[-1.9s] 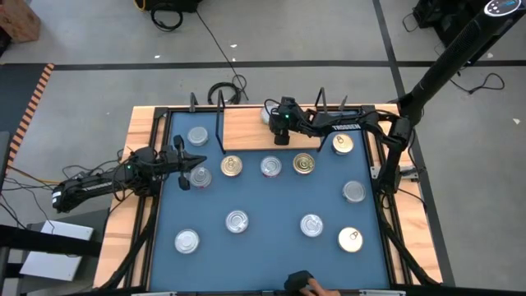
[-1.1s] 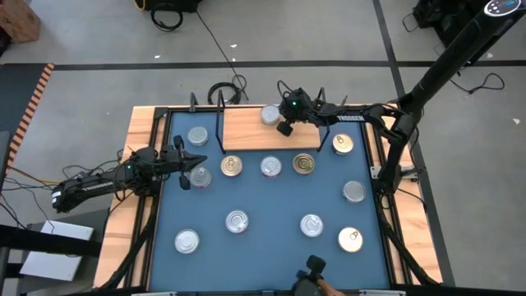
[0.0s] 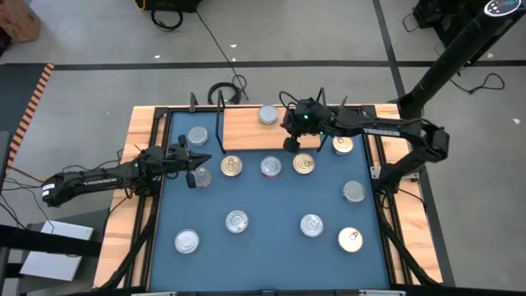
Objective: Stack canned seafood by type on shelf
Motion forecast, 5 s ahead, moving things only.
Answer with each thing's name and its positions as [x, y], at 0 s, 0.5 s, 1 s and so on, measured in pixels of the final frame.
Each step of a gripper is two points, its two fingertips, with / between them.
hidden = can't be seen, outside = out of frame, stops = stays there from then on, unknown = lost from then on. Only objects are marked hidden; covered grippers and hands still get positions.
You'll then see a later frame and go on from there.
robot's left gripper: [212, 157]/[212, 157] [215, 157]/[215, 157] [216, 149]/[216, 150] [216, 142]/[216, 142] [222, 139]/[222, 139] [223, 137]/[223, 138] [225, 141]/[225, 141] [228, 150]/[228, 151] [231, 164]/[231, 164] [231, 181]/[231, 181] [231, 183]/[231, 183]
robot's right gripper: [281, 127]/[281, 127] [300, 152]/[300, 151] [318, 156]/[318, 156] [319, 147]/[320, 147] [319, 146]/[319, 145] [319, 141]/[319, 141] [317, 143]/[318, 142] [314, 150]/[314, 150] [310, 169]/[310, 168] [305, 198]/[306, 195] [335, 226]/[335, 220]

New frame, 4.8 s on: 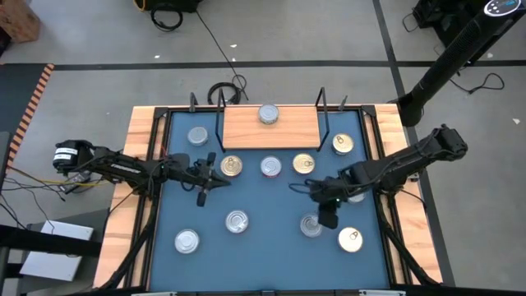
gold-top can with blue label: [350, 239] [350, 239] [350, 239] [344, 230] [326, 207] [300, 197] [282, 204] [276, 209] stops
robot's left gripper: [231, 184]/[231, 184] [231, 182]/[231, 183] [231, 182]/[231, 183] [231, 182]/[231, 183] [231, 181]/[231, 181] [231, 180]/[231, 180] [231, 184]/[231, 185] [231, 187]/[231, 187] [238, 188]/[238, 188] [251, 195]/[250, 195] [252, 195]/[252, 195]
robot's right gripper: [319, 216]/[320, 211] [344, 233]/[344, 226] [350, 232]/[350, 227] [347, 222]/[347, 221] [333, 195]/[333, 195] [305, 187]/[305, 186] [285, 194]/[285, 194] [279, 200]/[279, 199] [277, 201]/[278, 194] [279, 201]/[279, 199] [282, 197]/[282, 196]

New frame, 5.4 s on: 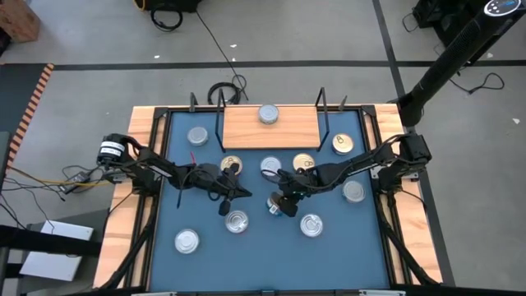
gold-top can with blue label: [275, 204] [273, 210] [270, 212] [270, 212] [270, 212] [271, 211] [274, 208] [272, 213] stops
robot's right gripper: [283, 197]/[284, 196] [284, 193]/[285, 191] [283, 192]/[284, 189] [276, 201]/[276, 201] [275, 203]/[275, 203] [276, 204]/[276, 203] [279, 197]/[279, 197] [281, 193]/[281, 193] [284, 191]/[284, 190] [277, 197]/[278, 192] [275, 206]/[276, 201]

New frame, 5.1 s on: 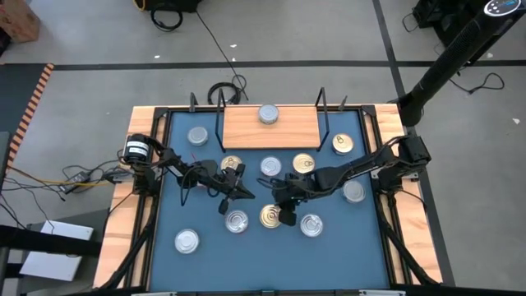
gold-top can with blue label: [271, 216] [272, 213] [273, 204] [274, 198] [274, 198] [274, 198] [274, 198] [273, 193] [273, 184] [273, 185] [274, 181]
robot's right gripper: [275, 207]/[276, 202] [275, 202]/[275, 202] [281, 197]/[281, 197] [285, 197]/[289, 190] [283, 204]/[290, 193] [280, 210]/[290, 198] [276, 214]/[286, 200] [278, 203]/[289, 191] [275, 202]/[287, 190] [271, 195]/[285, 185] [267, 187]/[282, 177]

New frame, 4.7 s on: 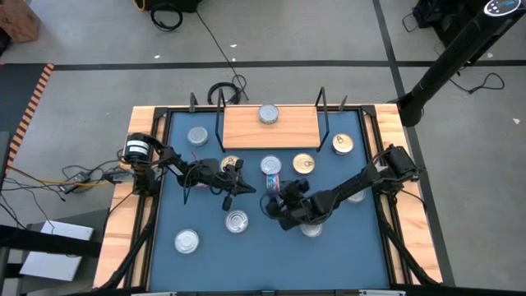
gold-top can with blue label: [273, 184] [275, 178] [279, 179] [279, 173] [281, 143] [288, 113] [294, 113] stops
robot's right gripper: [267, 193]/[281, 182] [269, 187]/[284, 177] [278, 190]/[289, 178] [279, 189]/[284, 180] [287, 149]/[288, 139] [293, 120]/[294, 111] [300, 119]/[300, 110] [300, 119]/[301, 110] [298, 124]/[300, 108] [293, 121]/[297, 109] [290, 106]/[291, 106]

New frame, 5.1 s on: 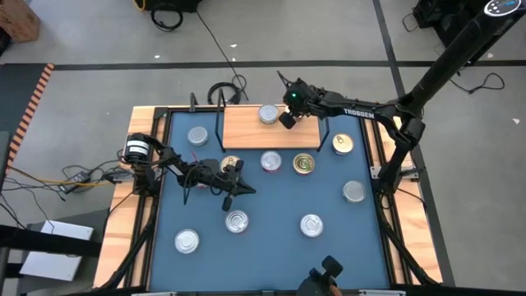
robot's left gripper: [256, 192]/[256, 192] [256, 192]/[256, 192] [256, 192]/[256, 192] [256, 192]/[256, 192] [256, 192]/[256, 192] [256, 192]/[256, 192] [256, 192]/[256, 192] [256, 192]/[256, 192] [256, 192]/[255, 192] [251, 189]/[251, 190] [231, 191]/[231, 191]
robot's right gripper: [291, 107]/[292, 106] [292, 108]/[293, 108] [297, 112]/[297, 112] [294, 113]/[294, 113] [296, 115]/[297, 115] [295, 112]/[296, 112] [282, 104]/[282, 104] [260, 126]/[260, 125] [275, 146]/[275, 146] [286, 168]/[286, 168] [285, 176]/[285, 175]

